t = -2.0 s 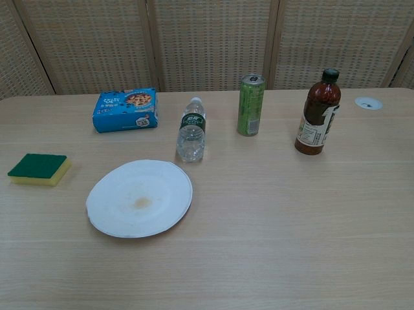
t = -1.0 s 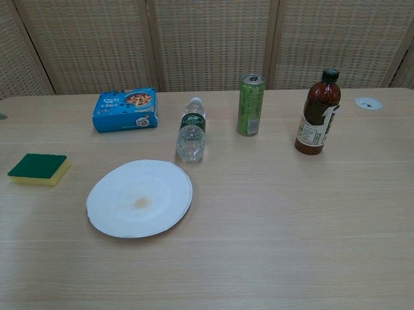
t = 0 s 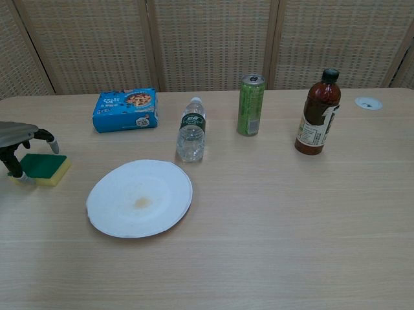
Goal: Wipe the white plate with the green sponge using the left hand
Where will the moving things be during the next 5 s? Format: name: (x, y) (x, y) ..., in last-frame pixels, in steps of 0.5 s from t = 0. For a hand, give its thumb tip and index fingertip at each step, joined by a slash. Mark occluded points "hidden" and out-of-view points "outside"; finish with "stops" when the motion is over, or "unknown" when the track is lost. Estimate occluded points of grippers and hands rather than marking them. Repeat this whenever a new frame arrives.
green and yellow sponge: (39, 169) (41, 163) (89, 155) (134, 181) (144, 196) (140, 196) (146, 205) (131, 199) (129, 203) (125, 201) (130, 198)
white paper plate: (139, 199) (139, 199) (139, 199) (139, 199) (139, 199) (139, 201) (144, 212) (130, 205) (128, 209) (124, 207) (129, 202)
left robot hand: (35, 183)/(57, 153) (46, 176)/(59, 147) (92, 171)/(108, 137) (134, 197)/(155, 165) (146, 211)/(166, 181) (144, 212)/(160, 182) (148, 223)/(168, 192) (135, 216)/(153, 185) (132, 220)/(152, 189) (129, 217)/(148, 188) (135, 211)/(152, 187)

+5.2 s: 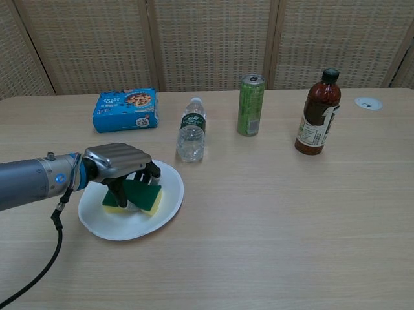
green and yellow sponge: (132, 197) (130, 199) (118, 191) (121, 208) (138, 198) (132, 202) (122, 207) (128, 203) (112, 187) (80, 150) (52, 158)
white paper plate: (131, 200) (136, 212) (136, 212) (139, 211) (154, 200) (149, 202) (135, 209) (127, 214) (114, 218) stops
left robot hand: (138, 209)/(153, 187) (135, 214)/(153, 185) (122, 207)/(141, 178) (122, 223)/(145, 195) (140, 213)/(161, 185) (134, 217)/(155, 188) (122, 223)/(146, 194) (129, 219)/(151, 190) (115, 204)/(136, 174) (87, 166)/(101, 136) (56, 173)/(72, 144)

